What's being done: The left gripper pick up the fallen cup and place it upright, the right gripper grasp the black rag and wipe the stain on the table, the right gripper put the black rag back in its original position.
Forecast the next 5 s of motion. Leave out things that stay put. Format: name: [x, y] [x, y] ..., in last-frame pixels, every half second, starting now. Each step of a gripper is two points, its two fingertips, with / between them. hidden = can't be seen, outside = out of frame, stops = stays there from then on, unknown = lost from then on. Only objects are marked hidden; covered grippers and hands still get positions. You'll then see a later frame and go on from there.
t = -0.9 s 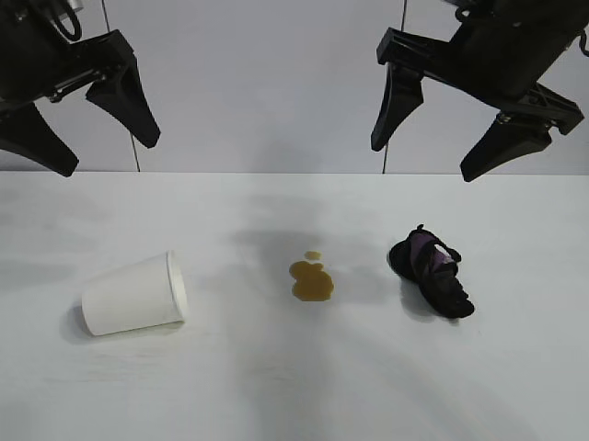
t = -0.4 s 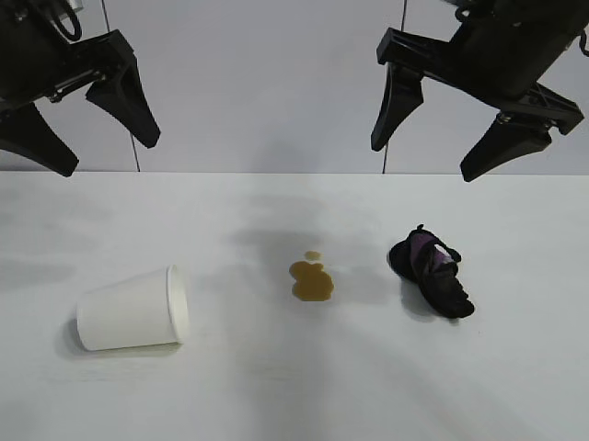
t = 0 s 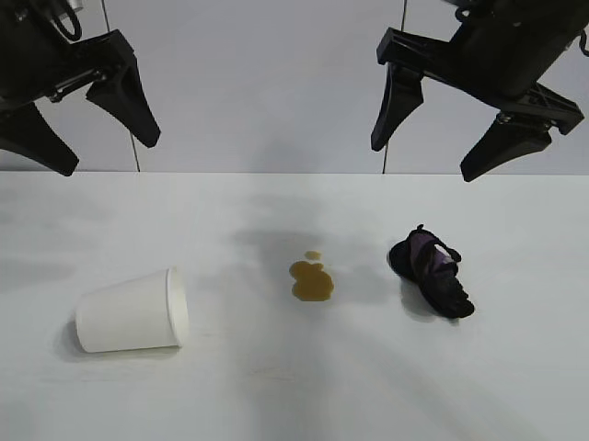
white paper cup: [133, 312] [135, 299] [135, 297] [135, 304] [134, 304] [145, 285] [164, 240] [178, 266] [157, 286] [149, 288] [146, 288]
robot's left gripper: [100, 176]/[154, 156] [92, 196]/[130, 196] [144, 251]/[150, 298] [147, 275]/[157, 322] [161, 316]/[167, 349] [192, 298]/[192, 322] [218, 165]/[222, 179] [202, 258]/[204, 276] [203, 258]/[207, 293] [175, 187]/[198, 181] [129, 212]/[180, 186]
robot's right gripper: [394, 157]/[449, 176] [394, 157]/[449, 176] [394, 158]/[450, 177] [395, 160]/[451, 179] [395, 160]/[451, 179] [394, 157]/[450, 176] [394, 157]/[450, 175] [396, 158]/[451, 176] [398, 162]/[454, 180] [401, 167]/[457, 184] [420, 225]/[476, 233]

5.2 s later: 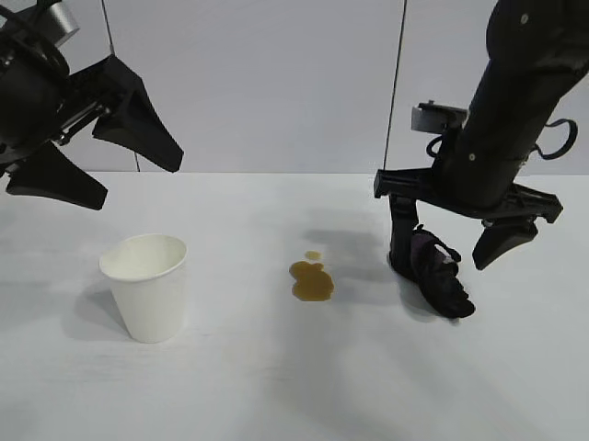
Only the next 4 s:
black rag: [431, 272] [426, 267] [376, 266] [294, 285] [322, 284] [371, 292] [437, 290] [461, 286] [454, 291]
robot's right gripper: [410, 260]/[462, 267] [430, 292]/[439, 293] [361, 234]/[370, 236] [292, 299]/[300, 299] [361, 273]/[369, 273] [333, 289]/[342, 289] [449, 301]/[459, 301] [430, 276]/[489, 284] [414, 201]/[474, 223]

